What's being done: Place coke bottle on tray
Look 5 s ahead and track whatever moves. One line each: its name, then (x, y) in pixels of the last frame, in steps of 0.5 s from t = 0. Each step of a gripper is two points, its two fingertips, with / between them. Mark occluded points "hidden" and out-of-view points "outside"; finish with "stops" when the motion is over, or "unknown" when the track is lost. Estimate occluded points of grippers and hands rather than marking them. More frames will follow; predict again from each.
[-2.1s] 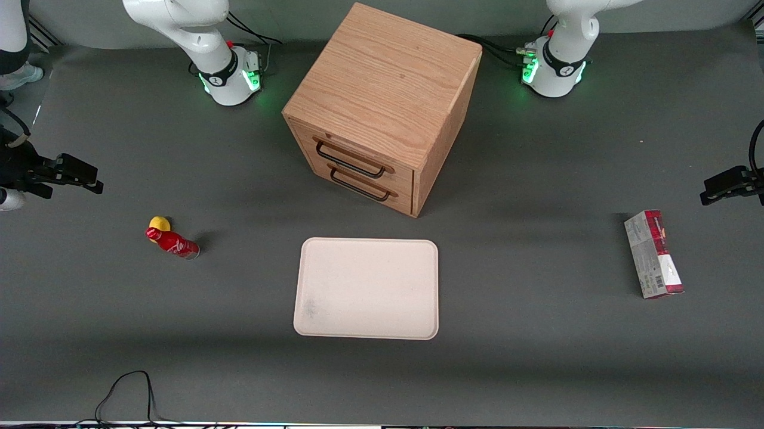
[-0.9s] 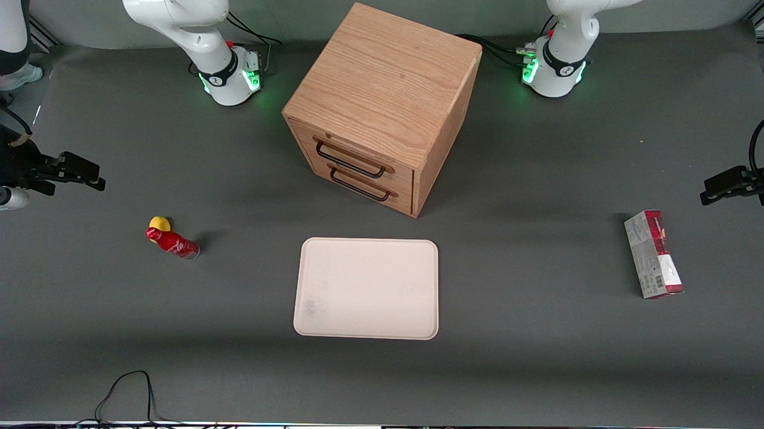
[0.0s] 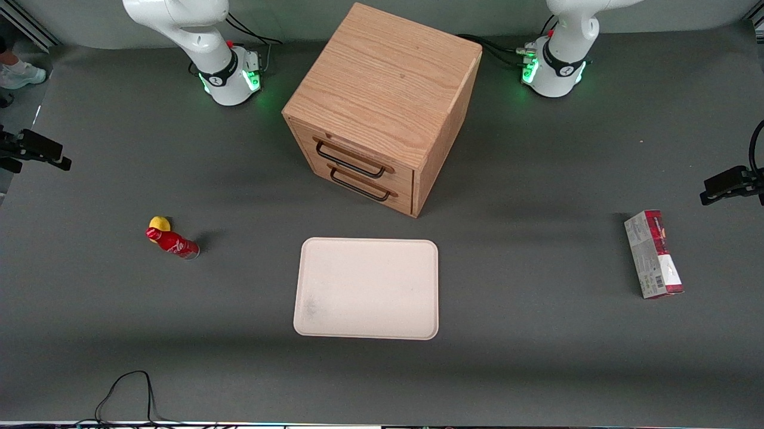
red coke bottle: (174, 244) (174, 244) (174, 244) (174, 244) (174, 244) (174, 244) (174, 244) (174, 244) (174, 244) (163, 242) (152, 239)
gripper: (23, 170)/(68, 168) (35, 168)/(80, 163) (60, 192)/(102, 186) (95, 214)/(135, 208) (123, 223)/(159, 217) (130, 231)/(165, 225) (137, 234)/(171, 229) (141, 236)/(174, 231) (155, 237)/(167, 235) (149, 239)/(161, 237) (93, 212)/(108, 209)

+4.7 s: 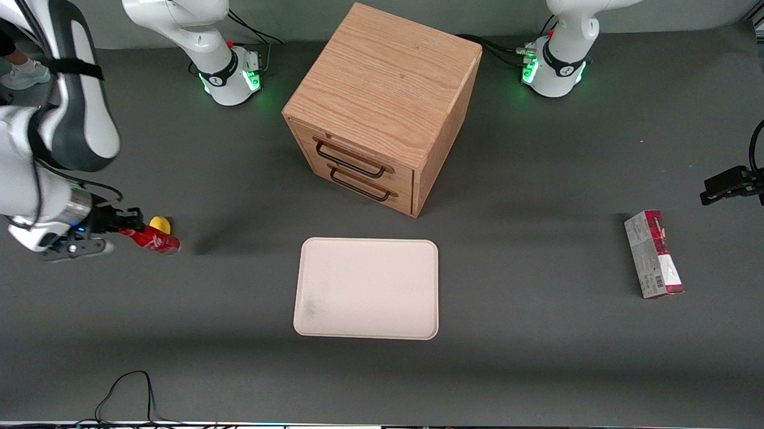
red coke bottle: (153, 240) (151, 239) (149, 239) (181, 242) (258, 251) (282, 264) (303, 290) (310, 297) stops
gripper: (129, 231)/(142, 229) (64, 196)/(80, 194) (53, 191)/(70, 187) (153, 238)/(169, 233) (246, 232)/(262, 228) (259, 254)/(275, 250) (283, 284)/(297, 281) (294, 292)/(307, 289) (285, 295)/(314, 288) (264, 280)/(304, 273) (195, 214)/(243, 208)

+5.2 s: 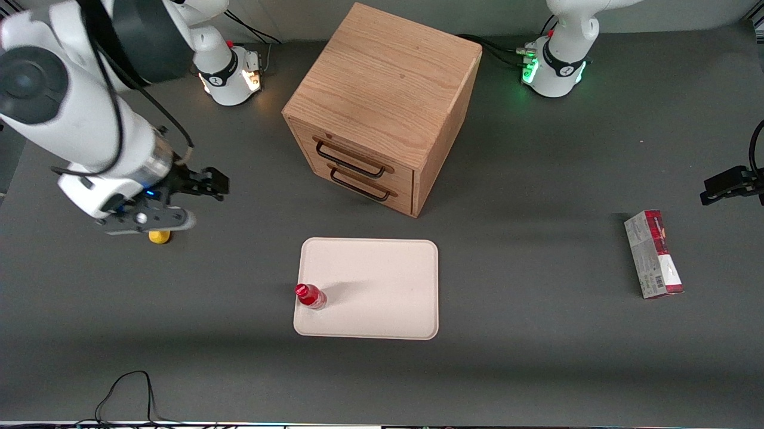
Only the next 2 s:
gripper: (171, 200)/(220, 197) (86, 184)/(132, 183) (74, 183)/(119, 182) (62, 184)/(107, 182) (62, 182)/(107, 180)

